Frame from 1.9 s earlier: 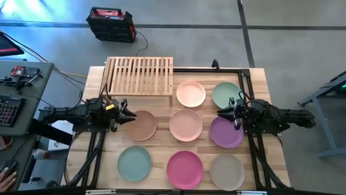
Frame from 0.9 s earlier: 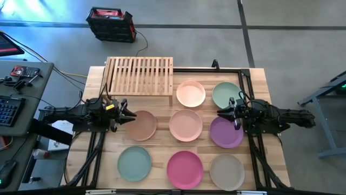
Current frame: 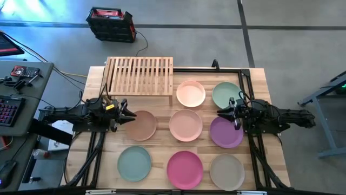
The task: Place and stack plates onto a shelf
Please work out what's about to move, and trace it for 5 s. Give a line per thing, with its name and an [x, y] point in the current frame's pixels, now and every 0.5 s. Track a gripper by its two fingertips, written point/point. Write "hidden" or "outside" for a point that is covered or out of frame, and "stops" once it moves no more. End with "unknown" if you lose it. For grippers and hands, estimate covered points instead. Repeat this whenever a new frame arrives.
robot's left gripper: [136, 117]/[135, 120] [136, 117]/[135, 120] [136, 117]/[135, 119] [136, 118]/[135, 119] [137, 115]/[136, 116] [127, 101]/[125, 102] [109, 91]/[106, 94] [113, 83]/[112, 85] [116, 75]/[116, 77] [124, 82]/[124, 85] [126, 85]/[127, 87]
robot's right gripper: [217, 114]/[217, 112] [217, 114]/[217, 112] [217, 114]/[217, 112] [217, 114]/[217, 112] [217, 114]/[217, 112] [223, 107]/[222, 105] [239, 96]/[239, 93] [231, 78]/[233, 75] [228, 73]/[230, 72] [218, 87]/[221, 86] [213, 95]/[216, 94]

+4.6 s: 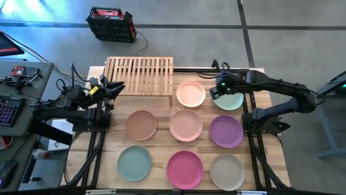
light green plate: [227, 96] [227, 96] [227, 96] [228, 96] [229, 96] [229, 96] [229, 97] [224, 92] [215, 75] [195, 54] [177, 46]
robot's right gripper: [217, 89]/[219, 88] [214, 96]/[216, 95] [214, 100]/[216, 99] [214, 104]/[216, 103] [215, 102]/[216, 101] [216, 103]/[218, 102] [216, 104]/[216, 104] [212, 97]/[212, 97] [205, 82]/[205, 82] [192, 63]/[192, 63] [177, 64]/[177, 64]

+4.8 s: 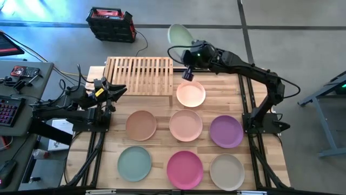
light green plate: [182, 41] [170, 54] [159, 68] [157, 74] [157, 75] stops
robot's right gripper: [181, 59]/[181, 59] [171, 74]/[171, 74] [168, 84]/[168, 84] [169, 88]/[169, 88] stops

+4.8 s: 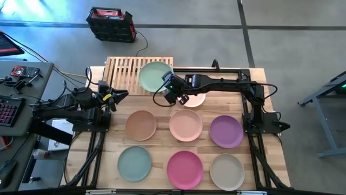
robot's left gripper: [128, 92]/[129, 93] [128, 92]/[129, 93] [128, 93]/[129, 95] [133, 104]/[133, 106] [139, 123]/[140, 125] [148, 128]/[148, 129] [152, 129]/[153, 129] stops
robot's right gripper: [169, 89]/[168, 87] [169, 88]/[168, 86] [171, 88]/[170, 86] [177, 86]/[177, 84] [186, 105]/[187, 103] [197, 125]/[197, 122] [197, 135]/[197, 133] [196, 142]/[195, 140] [195, 141]/[194, 139] [193, 140]/[192, 138] [192, 138]/[191, 136]

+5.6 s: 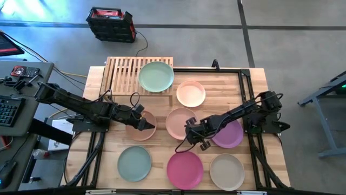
light pink plate: [182, 123] [182, 123] [183, 123] [183, 128] [185, 124] [185, 115] [174, 96] [162, 79] [154, 64] [155, 73] [154, 74]
robot's right gripper: [192, 138]/[191, 136] [191, 136]/[191, 136] [190, 137]/[190, 137] [190, 139]/[190, 139] [193, 138]/[193, 138] [191, 130]/[191, 130] [180, 112]/[180, 112] [168, 94]/[168, 94] [161, 81]/[161, 81] [163, 86]/[163, 86] [164, 87]/[164, 87]

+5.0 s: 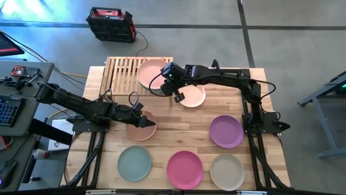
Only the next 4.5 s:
robot's left gripper: [154, 124]/[155, 125] [154, 124]/[155, 125] [154, 124]/[155, 125] [154, 124]/[155, 125] [155, 126]/[156, 126] [158, 125]/[158, 125] [157, 124]/[157, 125] [160, 135]/[161, 136] [167, 140]/[169, 142] [171, 144]/[172, 146]
robot's right gripper: [164, 87]/[164, 87] [164, 86]/[164, 86] [164, 86]/[163, 84] [165, 89]/[163, 87] [172, 87]/[172, 85] [179, 90]/[179, 87] [178, 106]/[179, 103] [183, 121]/[184, 118] [187, 120]/[188, 117] [186, 118]/[188, 116]

